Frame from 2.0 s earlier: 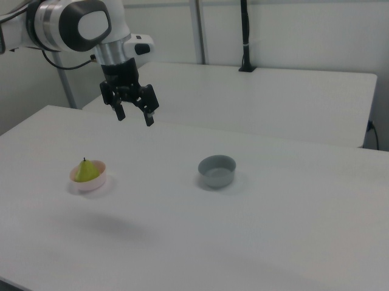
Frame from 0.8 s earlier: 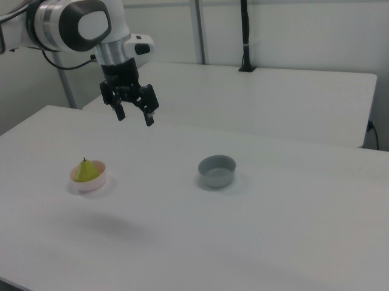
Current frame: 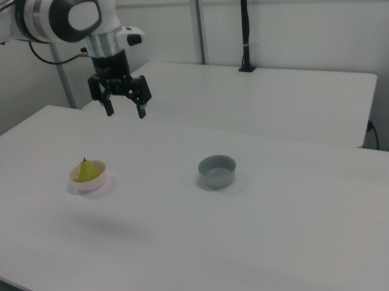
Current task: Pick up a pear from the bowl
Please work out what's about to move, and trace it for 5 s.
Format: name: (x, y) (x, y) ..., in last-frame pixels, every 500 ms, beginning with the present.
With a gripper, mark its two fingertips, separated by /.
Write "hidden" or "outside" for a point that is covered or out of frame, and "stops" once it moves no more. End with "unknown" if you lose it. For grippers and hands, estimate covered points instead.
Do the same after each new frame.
green pear: (87, 173) (87, 173) (87, 173) (87, 173) (87, 173) (87, 173) (87, 173) (87, 173) (88, 173) (89, 160) (91, 147)
gripper: (142, 117)/(113, 115) (113, 105)/(83, 105) (83, 112)/(54, 109) (82, 137)/(59, 132) (90, 155)/(68, 151) (93, 166)/(72, 162) (96, 171)/(77, 167) (94, 172)/(81, 170) (94, 172)/(81, 170) (93, 163)/(80, 161) (90, 147)/(77, 145)

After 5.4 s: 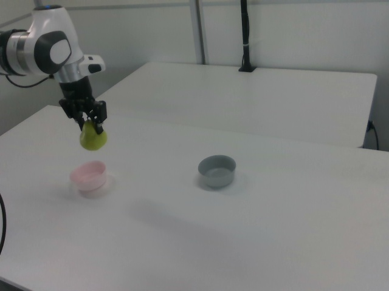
green pear: (93, 136) (121, 136) (149, 138) (176, 163) (197, 186) (200, 195) (202, 203) (204, 207) stops
gripper: (100, 132)/(86, 130) (130, 126)/(113, 125) (158, 132)/(140, 132) (188, 158)/(170, 156) (208, 185)/(190, 182) (212, 199)/(195, 196) (214, 203)/(194, 199) (218, 192)/(190, 186) (192, 151)/(162, 146) (143, 124)/(115, 118) (136, 117)/(108, 112)

